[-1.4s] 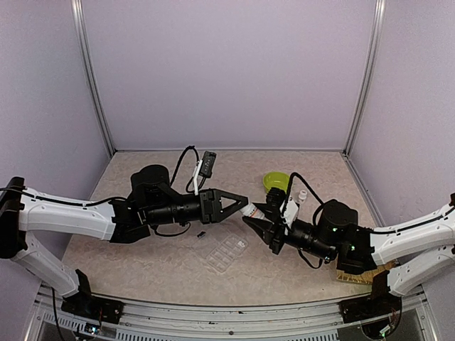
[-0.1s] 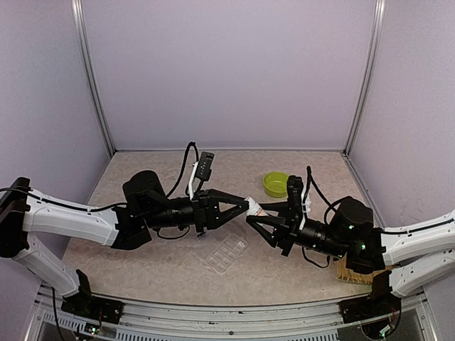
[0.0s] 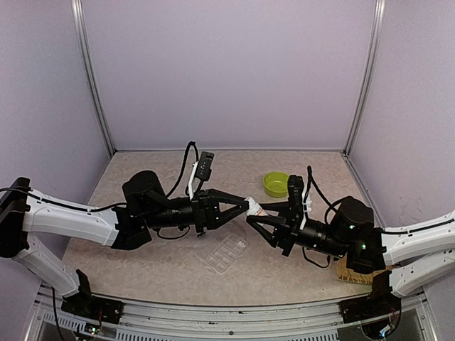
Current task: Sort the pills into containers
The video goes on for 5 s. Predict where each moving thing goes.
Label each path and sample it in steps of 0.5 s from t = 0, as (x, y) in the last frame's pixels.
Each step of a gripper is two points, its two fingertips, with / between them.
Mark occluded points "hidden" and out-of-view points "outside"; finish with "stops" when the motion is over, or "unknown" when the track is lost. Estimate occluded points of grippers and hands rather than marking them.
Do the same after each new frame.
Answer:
white pill bottle with orange label: (256, 209) (250, 207) (243, 205) (231, 201) (219, 196) (229, 194) (232, 193) (229, 193) hidden (229, 193) (229, 193)
robot's left gripper: (247, 203)/(248, 206) (246, 203)/(248, 206) (241, 199)/(244, 201) (220, 193)/(225, 195) (205, 191)/(211, 193) (220, 186)/(226, 188) (229, 184)/(235, 186) (226, 187)/(232, 189) (223, 187)/(235, 191) (216, 174)/(239, 180) (210, 183)/(234, 190)
robot's right gripper: (249, 217)/(253, 208) (246, 219)/(253, 208) (240, 229)/(258, 205) (245, 223)/(265, 200) (246, 222)/(268, 201) (255, 222)/(278, 202) (258, 223)/(282, 205) (259, 222)/(282, 205) (263, 221)/(287, 205) (286, 201)/(312, 197) (306, 196)/(330, 201)

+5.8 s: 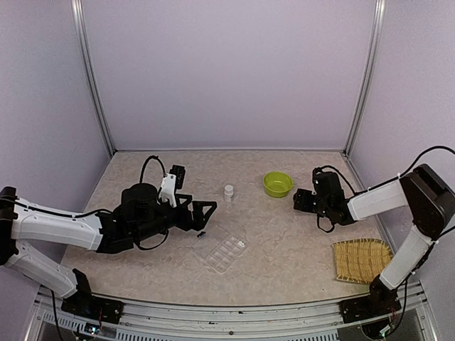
small white pill bottle: hidden hidden hidden hidden hidden (296, 195) (288, 198) (280, 209) (275, 222) (266, 233) (260, 241)
robot's left gripper: (192, 198)/(215, 204) (191, 199)/(214, 206) (190, 201)/(214, 207) (191, 203)/(214, 209) (191, 204)/(214, 210) (192, 206)/(215, 212) (194, 208)/(217, 214) (194, 207)/(217, 214) (195, 208)/(218, 215) stops
robot's right gripper: (295, 197)/(314, 200) (292, 196)/(307, 198) (294, 198)/(306, 199) (296, 199)/(302, 199) (295, 197)/(302, 197) (294, 194)/(300, 194) (282, 201)/(288, 200) (276, 218)/(282, 216) (271, 227)/(277, 224) (261, 240)/(267, 236) (256, 246)/(261, 241)

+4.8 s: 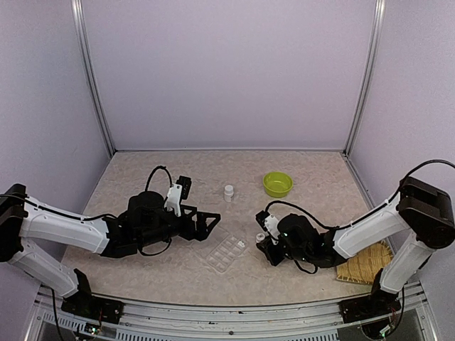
robot's left gripper: (197, 210)/(219, 217) (197, 210)/(220, 217) (197, 210)/(220, 217) (197, 210)/(220, 217) (199, 212)/(221, 219) (205, 215)/(228, 223) (211, 218)/(233, 227) (219, 221)/(241, 231) (230, 220)/(252, 230) (241, 225)/(261, 236) (249, 231)/(263, 240)
robot's right gripper: (258, 246)/(263, 241) (255, 246)/(261, 241) (252, 249)/(263, 239) (247, 244)/(268, 227) (252, 239)/(275, 221) (265, 234)/(289, 221) (276, 228)/(303, 220) (282, 228)/(309, 223) (284, 229)/(311, 224) (286, 229)/(313, 226) (287, 231)/(313, 227)

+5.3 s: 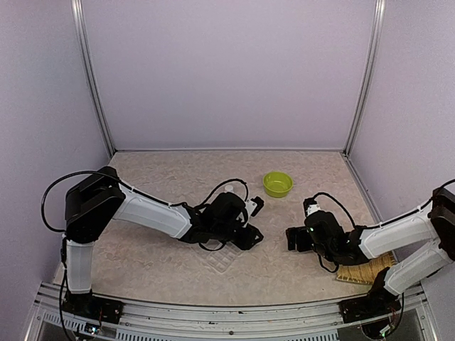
small white pill bottle: (257, 241) (256, 241) (255, 242) (259, 242) (261, 241) (262, 240) (263, 239) (262, 235) stops
robot's left gripper: (253, 233)/(262, 239) (256, 233)/(261, 237) (256, 234)/(260, 239) (261, 231)/(265, 236) (261, 232)/(264, 238) (264, 232)/(265, 239) (264, 231)/(265, 239) (262, 226)/(262, 235) stops
robot's right gripper: (287, 231)/(314, 227) (287, 233)/(313, 228) (279, 234)/(303, 227) (271, 239)/(287, 225) (270, 249)/(275, 230) (269, 255)/(270, 235) (266, 257)/(263, 236) (267, 253)/(262, 234) (266, 246)/(261, 230) (264, 240)/(261, 227) (262, 242)/(259, 228)

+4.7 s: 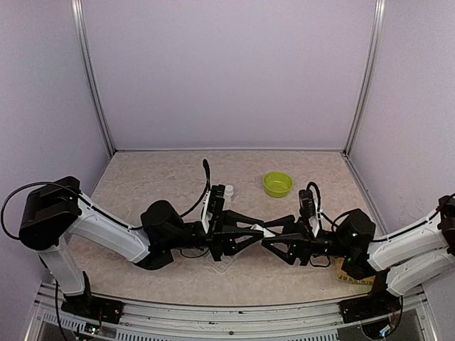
small white pill bottle: (263, 234) (263, 233) (260, 234) (257, 235) (253, 236) (257, 230) (269, 217) (260, 227) (253, 233) (254, 231) (256, 229)
robot's left gripper: (263, 225)/(263, 234) (263, 225)/(263, 233) (263, 218)/(263, 239) (254, 217)/(253, 248) (257, 223)/(249, 254) (255, 218)/(254, 247) (256, 220)/(255, 249) (254, 215)/(254, 247) (255, 216)/(249, 248) (257, 218)/(250, 249) (256, 216)/(252, 244)
robot's right gripper: (263, 242)/(260, 228) (261, 241)/(259, 230) (262, 236)/(261, 228) (262, 236)/(261, 228) (252, 243)/(251, 235) (254, 234)/(255, 228) (266, 221)/(269, 216) (261, 230)/(262, 224) (250, 238)/(251, 231) (251, 239)/(251, 232) (253, 232)/(254, 226)

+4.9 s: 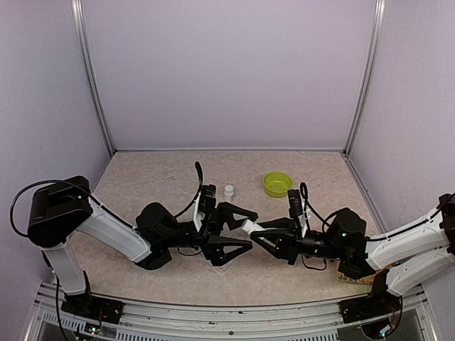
small white pill bottle: (254, 229) (262, 226) (266, 222) (260, 228) (255, 234) (257, 224) (256, 217) (250, 224) (255, 215) (259, 212) (262, 211)
robot's left gripper: (257, 217)/(251, 246) (256, 214)/(252, 242) (258, 213)/(255, 243) (250, 209)/(246, 235) (249, 227)/(247, 237) (253, 212)/(253, 219) (255, 204)/(263, 223) (259, 202)/(257, 228) (257, 201)/(254, 225) stops
robot's right gripper: (252, 233)/(253, 227) (259, 229)/(261, 224) (264, 223)/(267, 219) (256, 234)/(257, 227) (253, 241)/(252, 234) (254, 227)/(255, 220) (254, 222)/(257, 215) (245, 231)/(248, 224) (252, 220)/(254, 214) (258, 215)/(261, 209) (262, 213)/(266, 207)

